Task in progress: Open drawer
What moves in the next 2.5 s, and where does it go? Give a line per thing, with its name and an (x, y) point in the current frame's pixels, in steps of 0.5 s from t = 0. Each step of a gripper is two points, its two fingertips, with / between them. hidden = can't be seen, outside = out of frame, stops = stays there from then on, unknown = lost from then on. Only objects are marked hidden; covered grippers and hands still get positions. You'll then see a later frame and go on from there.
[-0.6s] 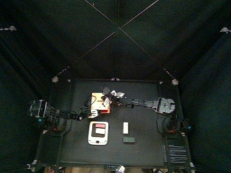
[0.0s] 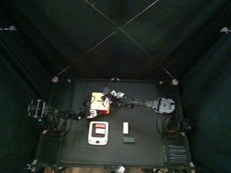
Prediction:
wooden drawer with red front: (100, 105) (100, 109) (99, 113) (99, 115) stops
robot's left gripper: (98, 113)/(102, 112) (98, 118)/(101, 118) (97, 122)/(100, 122) (96, 125)/(100, 125) stops

